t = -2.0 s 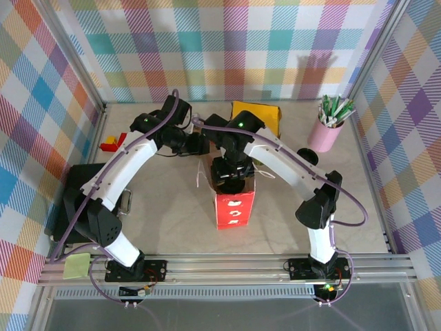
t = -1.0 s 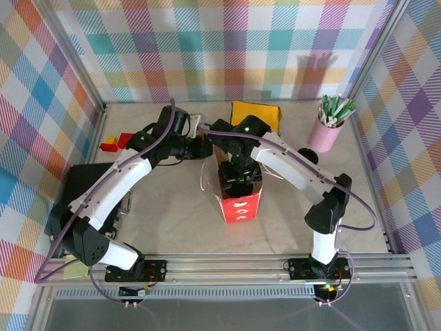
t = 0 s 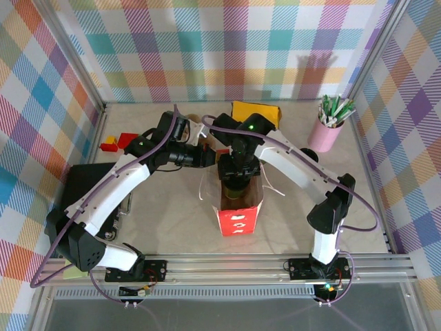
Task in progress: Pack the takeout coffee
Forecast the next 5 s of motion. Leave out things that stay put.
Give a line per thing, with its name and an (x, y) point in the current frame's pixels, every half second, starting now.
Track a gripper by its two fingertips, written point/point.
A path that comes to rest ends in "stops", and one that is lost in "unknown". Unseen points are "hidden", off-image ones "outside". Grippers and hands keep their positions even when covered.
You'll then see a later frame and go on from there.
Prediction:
robot's left gripper: (217, 160)/(217, 160) (216, 159)/(216, 159) (215, 159)/(215, 159) (203, 158)/(214, 158) (210, 165)/(220, 166) (219, 169)/(221, 170) (217, 167)/(217, 167) (217, 169)/(217, 169) (215, 168)/(215, 168) (213, 167)/(213, 167) (209, 168)/(209, 168)

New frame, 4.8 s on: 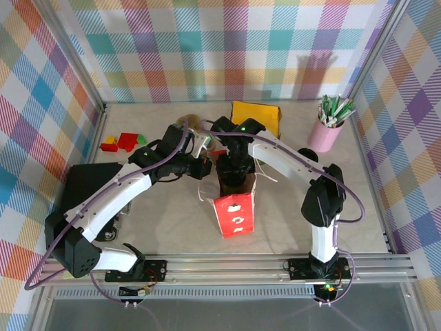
red paper bag: (232, 192) (231, 192) (231, 192) (231, 192) (232, 192) (232, 192) (232, 192) (230, 190) (231, 188) (231, 185) (232, 183)
robot's right gripper: (225, 176)/(241, 173) (224, 178)/(240, 175) (224, 178)/(240, 176) (224, 179)/(240, 177) (224, 179)/(240, 177) (224, 179)/(240, 177) (224, 179)/(240, 177) (222, 177)/(241, 174) (220, 173)/(240, 170) (219, 169)/(241, 166) (220, 165)/(242, 162)

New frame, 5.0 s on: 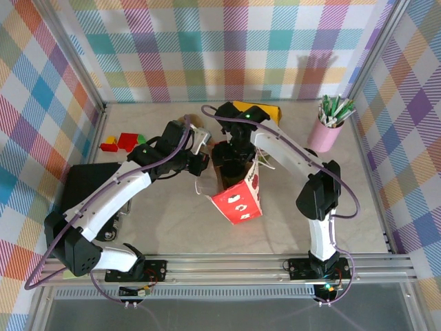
red paper bag: (232, 183) (231, 182) (228, 179) (228, 179) (228, 179) (219, 185) (221, 185) (226, 182) stops
green coffee cup with black lid: (233, 173) (234, 172) (232, 169) (232, 168) (232, 168) (212, 176) (222, 178) (225, 176) stops
robot's left gripper: (207, 161)/(207, 161) (206, 160)/(206, 160) (203, 161)/(203, 161) (198, 161)/(198, 161) (196, 159)/(196, 159) (198, 160)/(198, 160) (201, 161)/(201, 161) (206, 155)/(207, 155) (195, 135)/(210, 136) (185, 123)/(200, 123) (187, 124)/(202, 125)
robot's right gripper: (220, 165)/(242, 162) (216, 159)/(236, 157) (211, 154)/(232, 153) (213, 150)/(231, 149) (206, 142)/(223, 142) (203, 135)/(220, 137) (223, 113)/(240, 116) (287, 98)/(305, 106) (330, 97)/(348, 106) (340, 95)/(351, 100) (330, 98)/(340, 101)

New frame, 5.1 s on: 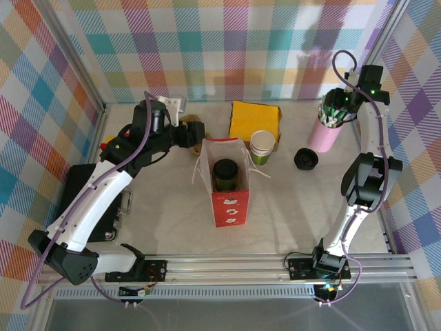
green wrapped straw: (330, 118) (330, 118) (330, 118) (333, 113) (292, 121) (251, 128) (226, 156) (216, 173) (213, 175) stops
robot's left gripper: (187, 125)/(202, 126) (188, 128)/(202, 130) (189, 127)/(203, 129) (188, 127)/(202, 128) (183, 128)/(197, 130) (175, 130)/(190, 132) (172, 133)/(187, 134) (172, 135)/(187, 136) (173, 137)/(188, 137) stops
robot's right gripper: (329, 100)/(339, 103) (333, 101)/(339, 102) (333, 106)/(336, 107) (343, 97)/(344, 97) (355, 74)/(356, 74) (273, 89)/(273, 89) (226, 149)/(226, 149) (225, 164)/(231, 156) (251, 103)/(261, 102) (267, 89)/(278, 94) (263, 104)/(276, 106)

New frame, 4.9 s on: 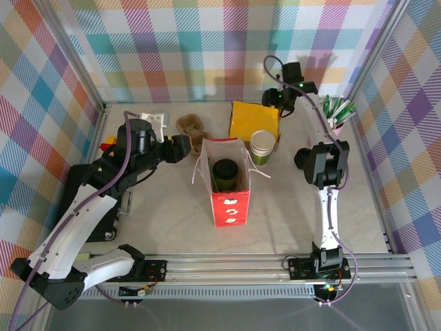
yellow napkin: (255, 121) (255, 121) (255, 121) (255, 121) (255, 116) (250, 106) (239, 104) (228, 110) (215, 149) (221, 158) (226, 168)
robot's left gripper: (174, 140)/(188, 140) (175, 145)/(189, 145) (173, 145)/(187, 146) (173, 145)/(188, 145) (173, 145)/(188, 145) (172, 145)/(187, 145) (180, 144)/(195, 145) (188, 148)/(202, 148) (191, 153)/(203, 153) (197, 155)/(206, 155) (199, 155)/(205, 155)
robot's right gripper: (266, 102)/(279, 104) (257, 114)/(270, 114) (257, 119)/(270, 119) (259, 123)/(268, 122) (261, 116)/(263, 116) (262, 90)/(263, 90) (262, 61)/(262, 61) (239, 101)/(239, 101) (225, 143)/(226, 143) (228, 158)/(228, 158) (235, 165)/(235, 165)

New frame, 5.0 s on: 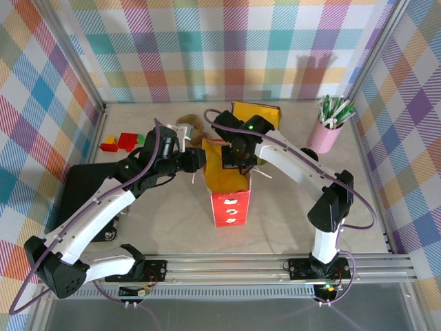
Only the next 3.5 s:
red paper bag: (227, 181) (229, 181) (227, 181) (227, 181) (221, 180) (215, 175) (210, 176) (209, 177)
yellow napkin: (226, 168) (228, 168) (227, 169) (226, 169) (223, 170) (216, 167) (210, 167) (209, 167)
robot's left gripper: (199, 155)/(205, 155) (199, 156)/(206, 156) (202, 158)/(209, 158) (203, 158)/(207, 158) (202, 156)/(202, 156) (194, 152)/(195, 152) (171, 141)/(192, 141) (118, 147)/(144, 138)
robot's right gripper: (235, 165)/(235, 165) (236, 167)/(239, 167) (228, 162)/(237, 162) (229, 139)/(240, 140) (266, 136)/(276, 140) (276, 137)/(288, 141) (284, 151)/(303, 154) (297, 157)/(323, 161)

